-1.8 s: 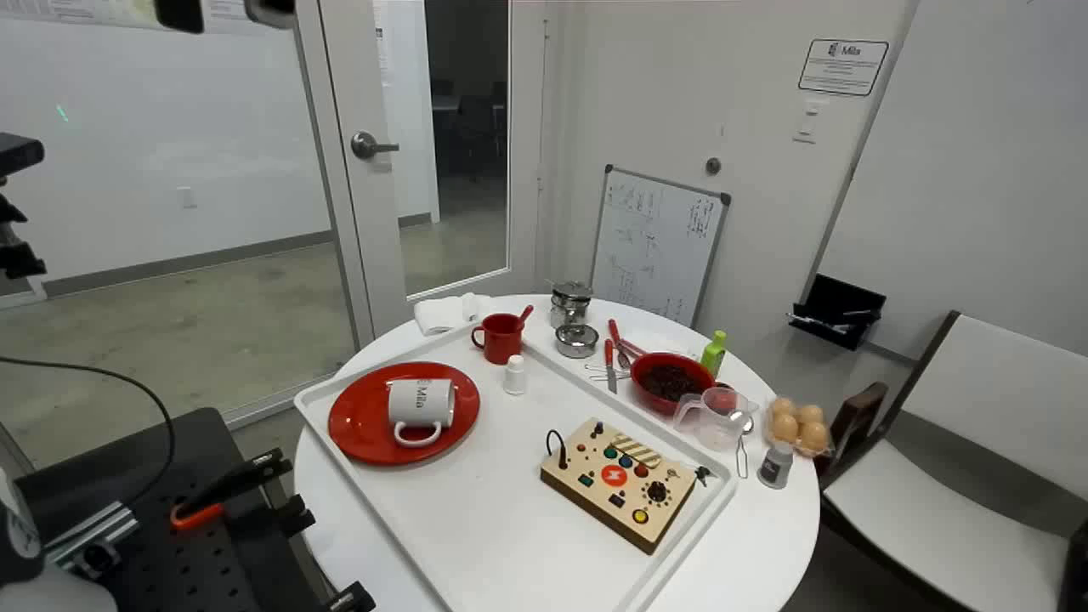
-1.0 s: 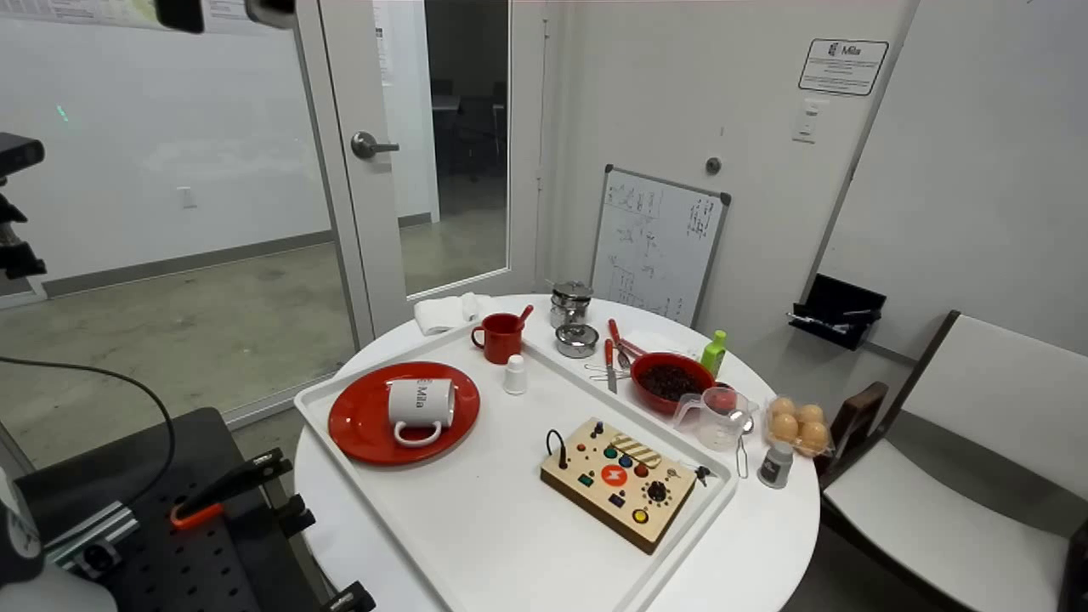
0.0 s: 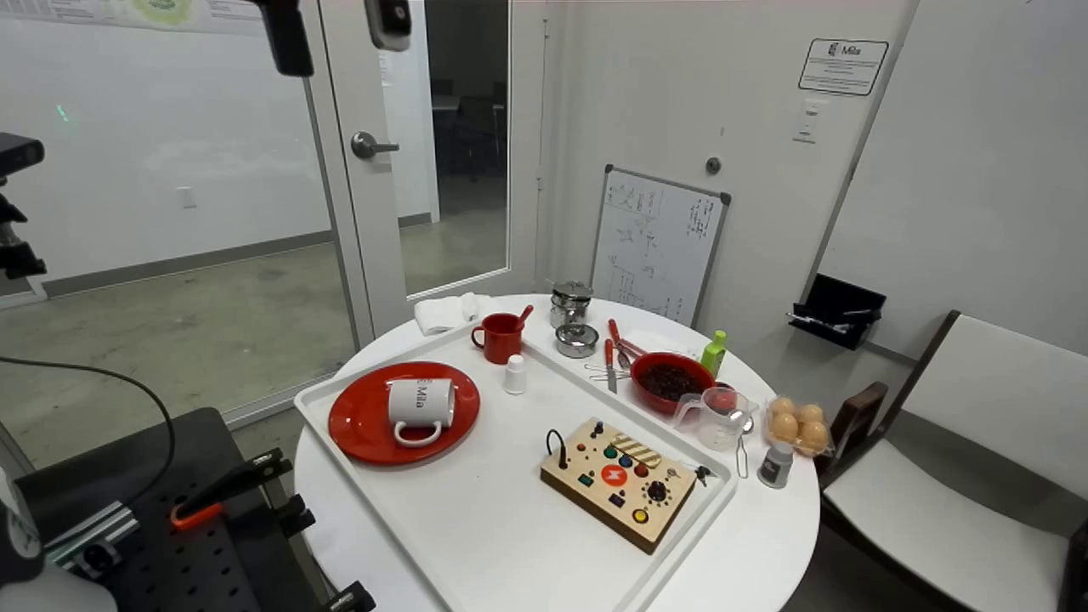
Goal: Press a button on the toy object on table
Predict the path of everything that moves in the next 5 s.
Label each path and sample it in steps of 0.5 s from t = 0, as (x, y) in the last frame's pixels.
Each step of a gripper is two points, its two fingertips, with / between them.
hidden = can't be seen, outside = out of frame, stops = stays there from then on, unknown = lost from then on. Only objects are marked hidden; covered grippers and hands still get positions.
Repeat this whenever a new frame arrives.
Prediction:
gripper: (389, 52)/(302, 77) (474, 163)/(388, 170) (478, 240)/(430, 236) (472, 240)/(433, 236) (485, 251)/(482, 251) (549, 310)/(543, 308) (550, 380)/(545, 378) (547, 394)/(543, 392) (544, 406)/(540, 404) (551, 433)/(547, 430) (565, 448)/(562, 446)

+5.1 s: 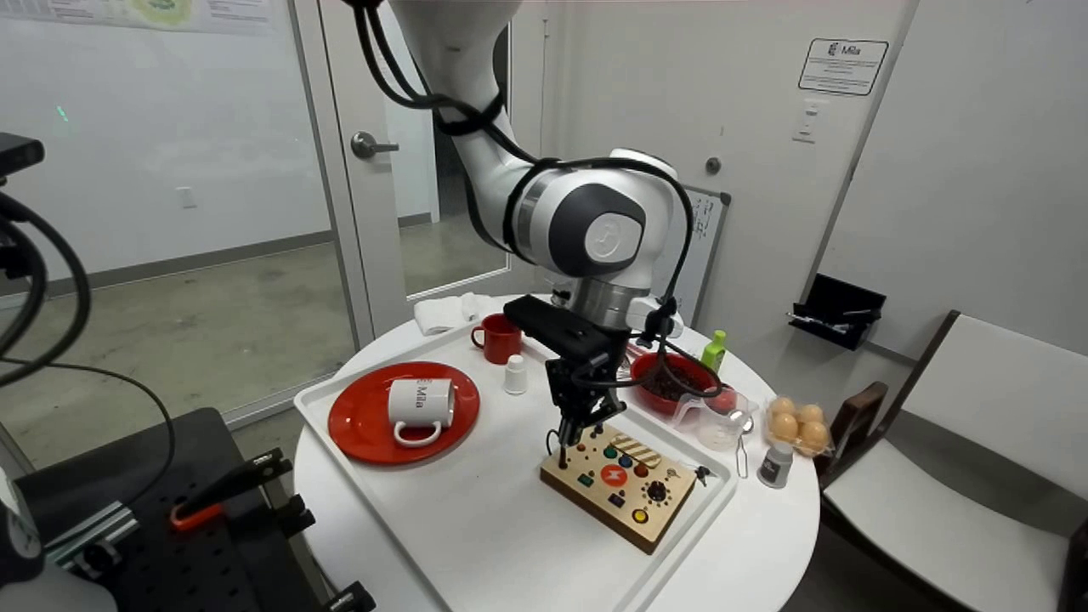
gripper: (567, 447)/(564, 445) (568, 446)/(565, 444) (564, 464)/(560, 461) (567, 473)/(564, 471) (577, 480)/(573, 477) (589, 478)/(586, 476) stops

